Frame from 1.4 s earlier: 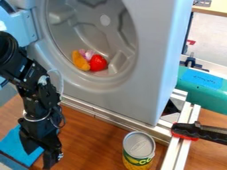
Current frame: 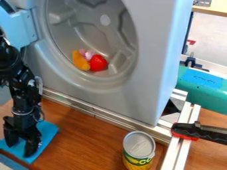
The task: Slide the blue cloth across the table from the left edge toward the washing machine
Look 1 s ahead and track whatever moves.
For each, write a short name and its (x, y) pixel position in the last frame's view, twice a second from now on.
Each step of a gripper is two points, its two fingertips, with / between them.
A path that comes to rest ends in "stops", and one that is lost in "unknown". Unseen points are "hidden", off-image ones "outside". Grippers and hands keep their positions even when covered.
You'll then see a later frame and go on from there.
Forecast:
blue cloth: (28, 141) (35, 131) (41, 124)
black robot gripper: (10, 147)/(27, 157) (24, 130)/(41, 139) (35, 117)/(52, 124)

